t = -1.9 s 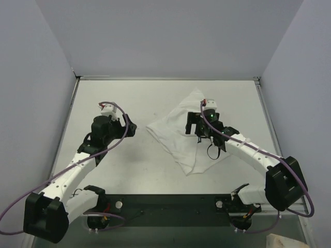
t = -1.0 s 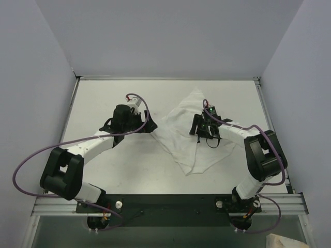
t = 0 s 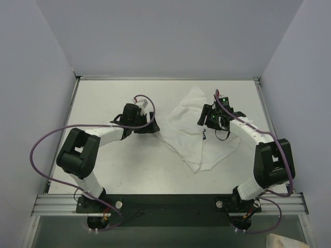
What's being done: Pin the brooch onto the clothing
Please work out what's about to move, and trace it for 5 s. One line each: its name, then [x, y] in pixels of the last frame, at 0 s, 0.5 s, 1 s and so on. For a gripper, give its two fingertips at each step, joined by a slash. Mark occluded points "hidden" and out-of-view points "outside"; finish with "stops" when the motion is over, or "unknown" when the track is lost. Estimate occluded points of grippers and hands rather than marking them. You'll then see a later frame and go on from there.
white T-shirt with daisy print: [197, 132] [196, 131] [196, 130] [195, 130] [197, 129] [201, 121] [196, 127] [190, 134] [186, 136] [184, 134] [182, 133]
robot's left gripper: [147, 129]/[159, 129] [147, 129]/[159, 129] [146, 127]/[158, 128] [146, 128]/[158, 128] [145, 126]/[157, 126] [141, 110]/[154, 113] [155, 102]/[167, 113] [138, 109]/[152, 117] [147, 140]/[158, 143] [151, 180]/[159, 178] [158, 168]/[164, 164]
robot's right gripper: [199, 124]/[208, 126] [198, 132]/[204, 134] [195, 130]/[199, 131] [195, 131]/[197, 132] [198, 119]/[200, 119] [206, 85]/[208, 85] [188, 94]/[189, 93] [155, 147]/[163, 139] [196, 136]/[210, 137] [199, 161]/[211, 166] [194, 154]/[201, 159]

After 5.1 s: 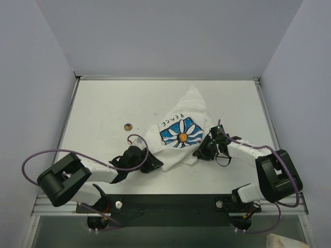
white T-shirt with daisy print: [182, 132] [186, 129] [184, 119] [180, 128] [178, 136] [177, 141] [176, 96] [181, 119] [177, 135] [178, 134] [182, 124]
robot's left gripper: [159, 166]/[162, 163] [157, 148]/[157, 148] [143, 80]/[143, 80] [133, 86]/[133, 86] [137, 80]/[137, 80] [150, 84]/[150, 84] [135, 48]/[135, 48] [128, 74]/[128, 74] [141, 65]/[141, 65] [161, 84]/[161, 84] [150, 79]/[163, 78]
robot's right gripper: [194, 155]/[197, 157] [206, 141]/[207, 142] [227, 94]/[229, 94] [232, 106]/[234, 105] [230, 107]/[232, 105] [212, 97]/[213, 97] [226, 70]/[227, 70] [237, 95]/[239, 94] [218, 78]/[220, 78] [211, 84]/[212, 85] [206, 78]/[220, 86]

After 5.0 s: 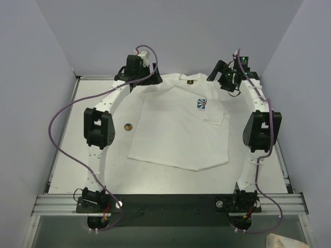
white T-shirt with daisy print: [182, 123] [182, 123] [182, 123] [182, 123] [184, 119] [184, 116] [182, 113] stops
robot's left gripper: [149, 82]/[162, 81] [127, 118]/[142, 115] [123, 149]/[135, 145] [135, 152]/[135, 152] [138, 127]/[138, 127] [140, 122]/[140, 122] stops
robot's right gripper: [207, 80]/[221, 88] [212, 120]/[229, 128] [220, 143]/[234, 155] [216, 153]/[229, 165] [214, 152]/[227, 164] [215, 150]/[216, 151] [199, 116]/[212, 123] [206, 130]/[215, 134] [203, 122]/[212, 127] [205, 126]/[206, 127] [204, 124]/[214, 128]

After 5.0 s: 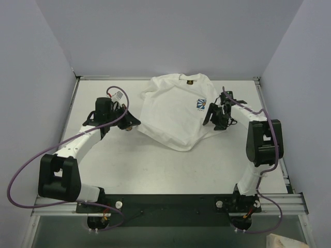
white T-shirt with daisy print: [182, 111] [182, 111] [182, 110] [183, 92] [169, 123] [176, 143] [193, 81] [182, 79] [178, 108] [181, 121] [180, 119]
robot's left gripper: [140, 122]/[140, 122] [140, 123]/[140, 123] [139, 119]/[139, 119] [133, 70]/[133, 70] [101, 55]/[101, 55] [122, 44]/[122, 44] [134, 14]/[134, 14] [132, 67]/[132, 67] [137, 118]/[137, 118] [134, 138]/[134, 138] [131, 121]/[131, 121]
robot's right gripper: [204, 124]/[214, 129] [205, 128]/[207, 129] [212, 115]/[214, 116] [234, 79]/[235, 80] [268, 74]/[269, 74] [260, 67]/[261, 67] [271, 12]/[272, 14] [237, 76]/[238, 77] [233, 126]/[235, 127] [235, 146]/[236, 147] [238, 128]/[240, 129]

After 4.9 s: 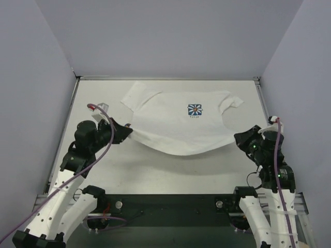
white T-shirt with daisy print: [181, 119] [176, 119] [175, 112] [171, 79] [172, 54] [173, 102] [175, 121] [175, 129] [175, 133] [174, 139] [174, 141]
robot's left gripper: [132, 129]/[132, 129] [109, 80]/[109, 80] [108, 48]/[108, 48] [106, 2]/[106, 2] [108, 34]/[108, 34] [126, 110]/[126, 110] [130, 143]/[130, 143] [128, 155]/[128, 155] [126, 165]/[126, 165] [117, 164]/[129, 162] [114, 141]/[129, 136]
robot's right gripper: [236, 135]/[237, 136] [265, 105]/[267, 105] [265, 72]/[266, 72] [241, 15]/[243, 15] [243, 30]/[244, 31] [236, 128]/[237, 129] [237, 148]/[238, 149] [229, 162]/[230, 163] [228, 171]/[231, 173] [224, 159]/[238, 172] [223, 141]/[237, 153]

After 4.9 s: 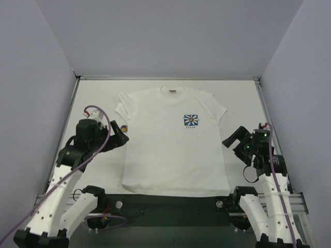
small round brooch: [124, 129] [124, 129] [124, 129] [123, 129] [121, 131] stops
robot's left gripper: [113, 143]/[128, 138] [123, 110]/[123, 110] [125, 106]/[125, 106] [122, 108]/[122, 108] [116, 115]/[116, 115] [114, 114]/[114, 114] [111, 120]/[111, 120] [116, 116]/[116, 116] [118, 114]/[118, 114] [112, 119]/[112, 119] [107, 111]/[108, 111]
robot's right gripper: [223, 142]/[237, 155] [217, 114]/[226, 121] [214, 109]/[215, 110] [223, 112]/[224, 112] [224, 112]/[225, 113] [228, 116]/[229, 117] [232, 118]/[232, 119] [232, 118]/[233, 119] [235, 118]/[235, 120] [239, 121]/[239, 122] [228, 107]/[228, 108]

